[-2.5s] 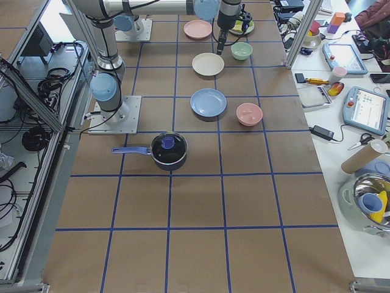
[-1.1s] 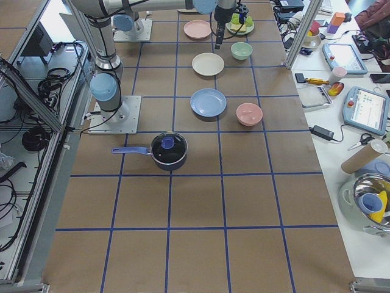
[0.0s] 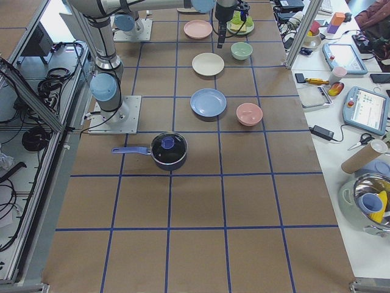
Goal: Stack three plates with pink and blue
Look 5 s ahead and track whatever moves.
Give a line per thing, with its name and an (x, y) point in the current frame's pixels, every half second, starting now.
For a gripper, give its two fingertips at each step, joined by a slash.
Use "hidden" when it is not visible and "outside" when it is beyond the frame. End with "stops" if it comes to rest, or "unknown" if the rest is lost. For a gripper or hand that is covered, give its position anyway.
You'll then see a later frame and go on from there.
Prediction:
pink plate: (197, 29) (197, 29) (197, 29) (197, 29) (197, 29) hidden hidden (210, 52) (209, 56) (208, 60) (208, 62)
robot's left gripper: (203, 5)/(204, 13) (199, 24)/(199, 32) (196, 31)/(196, 39) (196, 36)/(196, 39) (200, 35)/(200, 36) (208, 35)/(209, 36) (213, 47)/(213, 47) (212, 56)/(212, 57) (210, 64)/(210, 64) (212, 58)/(213, 65) (219, 33)/(221, 42)
robot's right gripper: (220, 35)/(220, 48) (221, 36)/(221, 48) (222, 38)/(221, 50) (223, 41)/(223, 54) (222, 59)/(222, 73) (219, 78)/(220, 92) (214, 99)/(214, 111) (211, 106)/(212, 116) (210, 108)/(210, 117) (209, 111)/(210, 118) (209, 113)/(210, 119)

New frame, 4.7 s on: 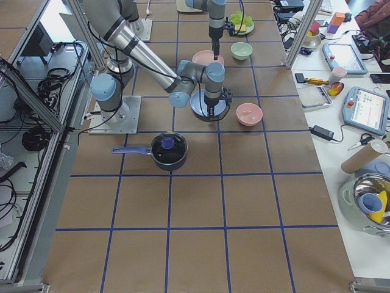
blue plate: (208, 102) (210, 102) (212, 101) (216, 97) (221, 87) (221, 72) (219, 64) (216, 61) (212, 59) stops
robot's left gripper: (215, 50)/(216, 59) (217, 19)/(219, 28) outside outside stops
robot's right gripper: (209, 111)/(210, 118) (210, 113)/(210, 119) (213, 116)/(213, 117) (217, 111)/(217, 111) (221, 99)/(221, 100) (221, 81)/(221, 82) (216, 69)/(216, 70) (211, 64)/(211, 65) (208, 65)/(208, 66) stops

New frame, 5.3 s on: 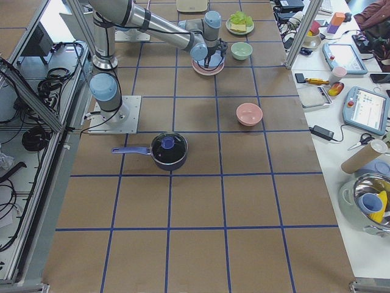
robot's right gripper: (206, 66)/(206, 67) (205, 67)/(205, 68) (206, 67)/(206, 69) (210, 63)/(209, 69) (218, 57)/(218, 63) (223, 54)/(224, 61) (222, 50)/(223, 58) (218, 48)/(219, 56) (213, 41)/(213, 53) (208, 38)/(208, 50) (206, 37)/(206, 49)

